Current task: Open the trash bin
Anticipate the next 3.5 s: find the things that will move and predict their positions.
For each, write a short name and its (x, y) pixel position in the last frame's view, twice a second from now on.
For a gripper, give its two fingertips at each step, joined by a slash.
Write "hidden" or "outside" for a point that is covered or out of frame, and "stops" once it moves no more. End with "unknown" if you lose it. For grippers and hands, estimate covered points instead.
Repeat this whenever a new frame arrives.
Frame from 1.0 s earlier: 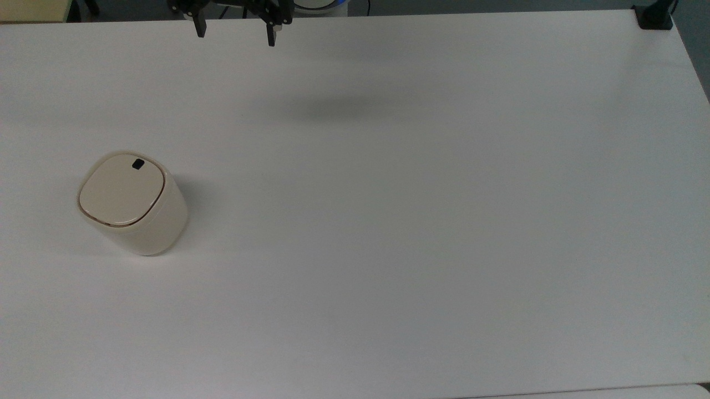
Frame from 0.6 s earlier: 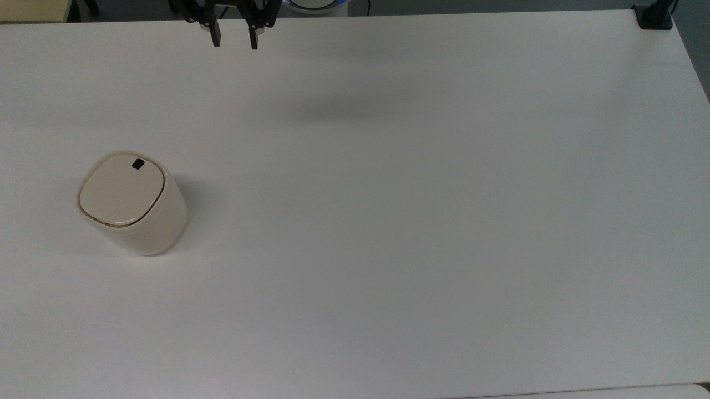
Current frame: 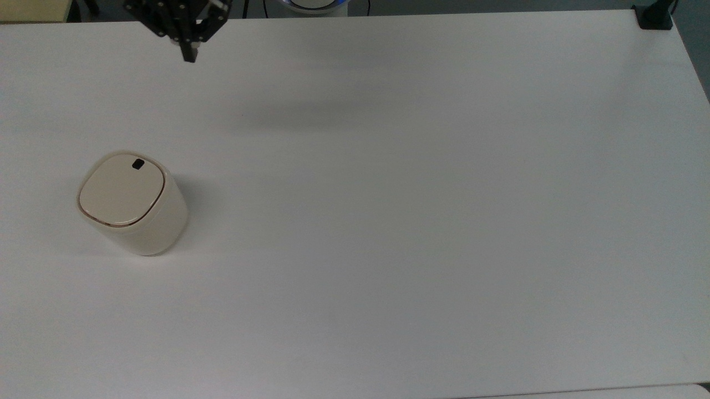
cream trash bin lid: (121, 190) (121, 190) (121, 190) (121, 190) (121, 191) (109, 194) (91, 197) (91, 197)
gripper: (194, 57)/(195, 57) (117, 112)/(118, 112) (118, 160)/(119, 160) (130, 172)/(130, 173) (132, 174)/(132, 174) (143, 158)/(146, 158) (219, 88)/(223, 89) (265, 52)/(280, 53)

